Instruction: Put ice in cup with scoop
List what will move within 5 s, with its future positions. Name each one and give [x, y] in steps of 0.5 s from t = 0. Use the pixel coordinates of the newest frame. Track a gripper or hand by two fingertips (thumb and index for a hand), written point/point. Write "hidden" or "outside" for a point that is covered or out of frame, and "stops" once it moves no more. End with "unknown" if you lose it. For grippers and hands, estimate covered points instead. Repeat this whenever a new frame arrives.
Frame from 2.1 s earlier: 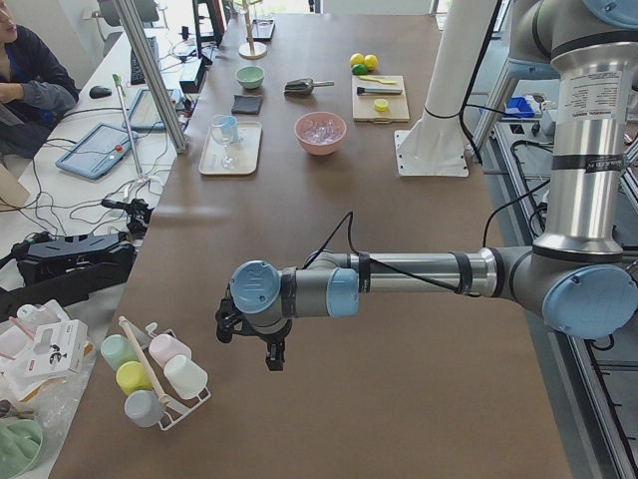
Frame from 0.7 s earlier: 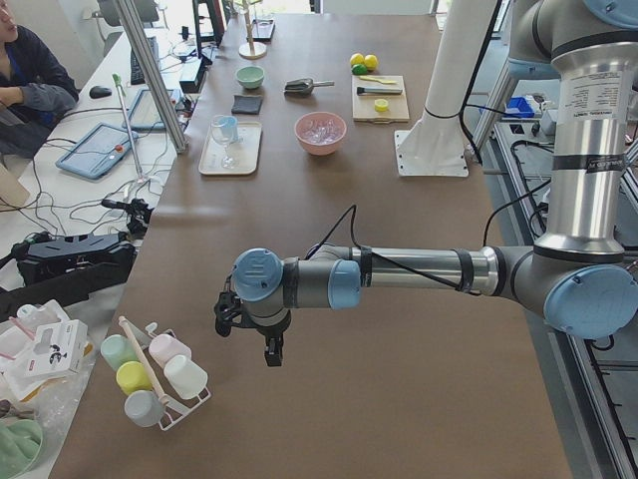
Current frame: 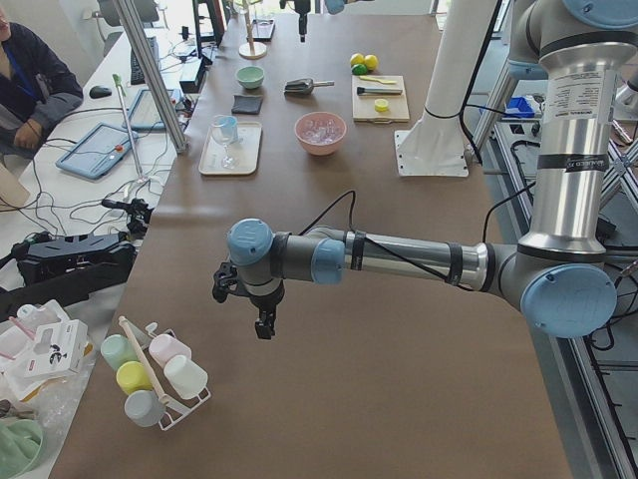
metal scoop: [303, 87] [303, 87] [303, 87] [303, 87] [303, 87] [303, 87] [301, 85] [297, 79] [293, 74] [299, 73] [308, 73]
hand on the right: [17, 135]/[18, 146] [21, 137]/[23, 148] [24, 139]/[27, 150] [24, 139]/[26, 150] [22, 138]/[24, 149] [22, 138]/[24, 149] [19, 132]/[20, 143] [12, 120]/[12, 131] [5, 107]/[4, 118] outside outside
robot's left gripper: [271, 334]/[278, 300] [271, 308]/[281, 278] [278, 269]/[292, 243] [290, 220]/[310, 201] [312, 186]/[334, 176] [318, 173]/[341, 167] [308, 170]/[330, 169] [300, 161]/[322, 162] [299, 162]/[321, 162] [301, 160]/[323, 161] [304, 156]/[326, 157]
robot's right gripper: [307, 52]/[309, 44] [312, 75]/[315, 68] [325, 92]/[327, 83] [326, 96]/[329, 87] [329, 99]/[331, 90] [329, 100]/[331, 94] [327, 96]/[328, 94] [321, 91]/[322, 89] [320, 86]/[320, 84] [322, 80]/[320, 78] [330, 68]/[326, 67]

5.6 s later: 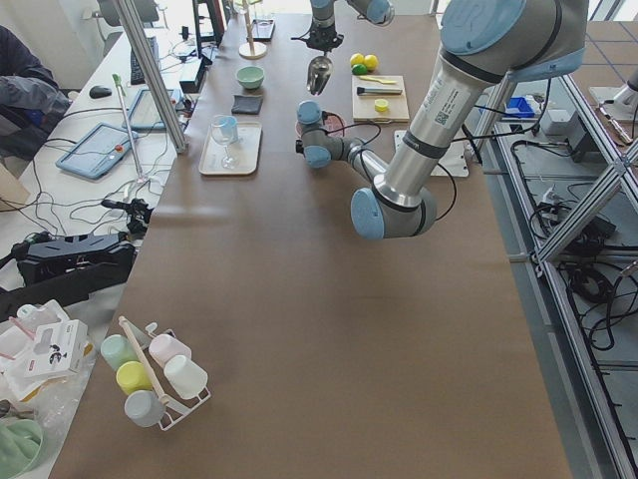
metal scoop: [319, 74] [321, 85] [323, 94] [322, 98] [322, 103] [321, 108] [320, 113] [319, 117] [318, 120] stops
robot's right gripper: [334, 59]/[329, 58] [332, 68]/[327, 68] [333, 75]/[329, 75] [331, 79]/[326, 78] [331, 82]/[327, 82] [330, 89]/[325, 89] [330, 97]/[325, 97] [328, 105]/[324, 104] [328, 110]/[323, 109] stops

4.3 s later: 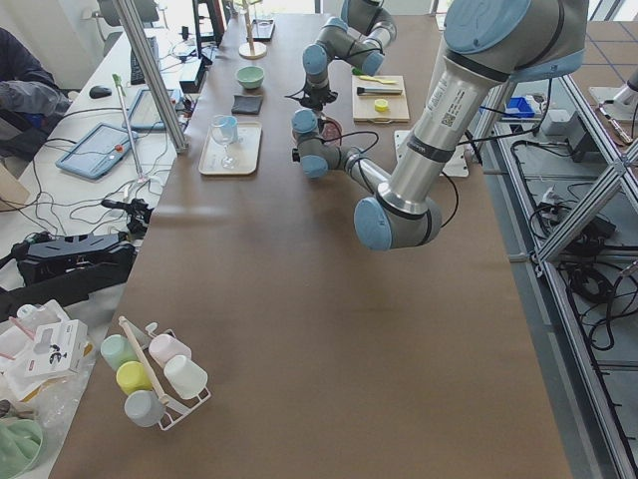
metal scoop: [317, 122] [316, 122] [316, 122] [314, 120] [309, 115] [303, 106] [287, 85] [271, 66] [261, 72] [251, 78] [245, 84]
robot's left gripper: [303, 165]/[325, 165] [303, 162]/[325, 163] [303, 156]/[325, 157] [303, 156]/[325, 157] [303, 156]/[325, 157] [303, 156]/[324, 157] [301, 156]/[323, 157] [293, 157]/[316, 156] [274, 182]/[298, 173] [255, 210]/[278, 195] [244, 236]/[265, 215]
robot's right gripper: [328, 110]/[324, 109] [329, 109]/[324, 108] [328, 113]/[324, 111] [328, 113]/[324, 111] [328, 114]/[324, 112] [329, 110]/[325, 107] [315, 93]/[311, 91] [301, 80]/[299, 77] [291, 81]/[289, 78] [282, 84]/[281, 82] [276, 88]/[275, 86]

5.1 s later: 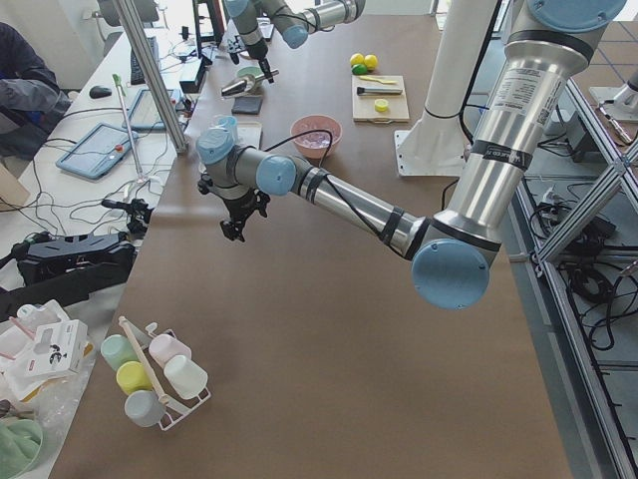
metal scoop: [244, 85] [246, 89] [248, 93] [250, 97] [248, 98] [245, 86] [242, 70] [256, 54] [280, 48] [302, 65] [310, 80]
hand on the left: outside outside outside outside outside outside [18, 64]/[24, 70] [13, 44]/[19, 47] [8, 22]/[13, 20] outside outside
hand on the right: outside outside outside outside outside outside [4, 61]/[1, 55] [6, 47]/[3, 38] [11, 34]/[7, 22] [19, 47]/[13, 36] [24, 56]/[19, 47]
robot's left gripper: [242, 239]/[263, 217] [248, 283]/[266, 256] [270, 318]/[284, 287] [279, 334]/[287, 299] [282, 336]/[286, 301] [281, 338]/[285, 302] [281, 336]/[285, 300] [276, 330]/[282, 295] [273, 328]/[280, 293] stops
robot's right gripper: [276, 89]/[275, 86] [281, 95]/[280, 92] [284, 92]/[283, 89] [282, 93]/[281, 91] [280, 94]/[279, 91] [277, 92]/[276, 89] [270, 73]/[269, 70] [287, 59]/[287, 56] [311, 58]/[312, 55] [331, 76]/[331, 74] [339, 94]/[339, 91]

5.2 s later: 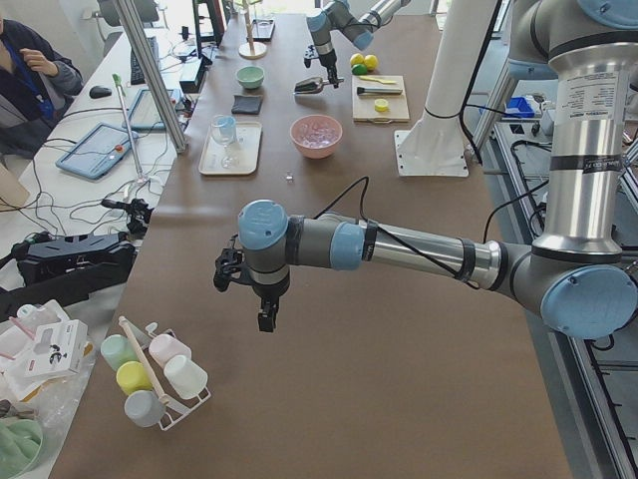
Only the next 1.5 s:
hand on the right: [26, 59]/[21, 51] [36, 73]/[34, 70] [46, 88]/[47, 89] [56, 101]/[59, 107]
robot's right gripper: [340, 96]/[340, 93] [341, 98]/[341, 95] [336, 98]/[337, 90] [312, 66]/[316, 57]

